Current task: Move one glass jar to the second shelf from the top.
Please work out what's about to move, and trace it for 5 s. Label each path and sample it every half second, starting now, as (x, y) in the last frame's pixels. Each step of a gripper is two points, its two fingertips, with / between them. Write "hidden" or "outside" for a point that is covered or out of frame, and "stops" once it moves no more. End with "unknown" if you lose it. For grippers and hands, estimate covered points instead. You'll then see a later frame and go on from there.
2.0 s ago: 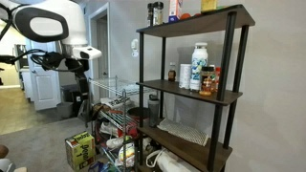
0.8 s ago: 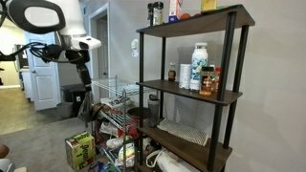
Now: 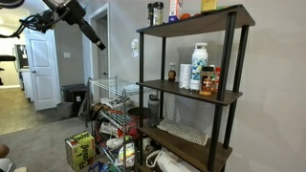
gripper: (104, 49)/(100, 42) (105, 24)/(100, 22) (104, 18)/(98, 18) (104, 18)/(98, 17) outside outside outside/(122, 1) outside/(120, 3) (130, 0)/(120, 3) (133, 2)/(123, 5) (141, 7)/(131, 10)

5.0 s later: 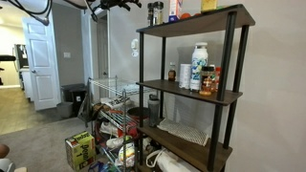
gripper: (141, 7)/(131, 10) (149, 7)/(139, 9) (152, 7)/(142, 9) (153, 11)/(143, 13) (155, 11)/(145, 13) (155, 12)/(146, 14) (155, 12)/(146, 14) (155, 13)/(146, 15) (157, 16)/(148, 17) stops

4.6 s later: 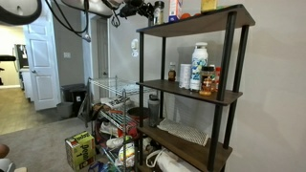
glass spice jar with black lid: (151, 15) (147, 11) (143, 9) (138, 12) (137, 18) (136, 25) (137, 32) (142, 41) (147, 47) (148, 49) (149, 49)
gripper: (156, 17)/(151, 18) (154, 16)/(149, 16) (147, 4)/(141, 5) (141, 11)/(136, 12) (141, 16)/(135, 17) (141, 23)/(135, 24) (139, 29)/(133, 31) (145, 38)/(140, 39) (153, 47)/(147, 47) stops

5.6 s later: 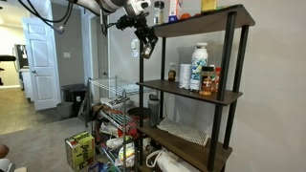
glass spice jar with black lid: (149, 48) (149, 48) (151, 52) (153, 56) (152, 58) (151, 60) (153, 61) (154, 63) (155, 67) (157, 68) (159, 69)
gripper: (154, 46)/(149, 46) (154, 46)/(149, 46) (155, 52)/(150, 52) (158, 56)/(152, 55) (154, 59)/(149, 58) (154, 60)/(149, 58) (155, 60)/(150, 59) (157, 63)/(152, 61) (158, 68)/(153, 66) (160, 68)/(156, 67) (163, 68)/(159, 66)

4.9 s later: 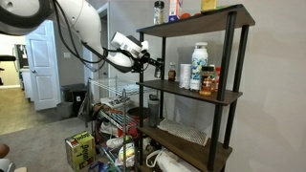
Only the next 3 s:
gripper: (162, 68)/(158, 66) (164, 70)/(160, 68) (165, 72)/(161, 70) (165, 72)/(160, 70) (165, 72)/(158, 69) (161, 74)/(154, 71) (154, 79)/(147, 75)

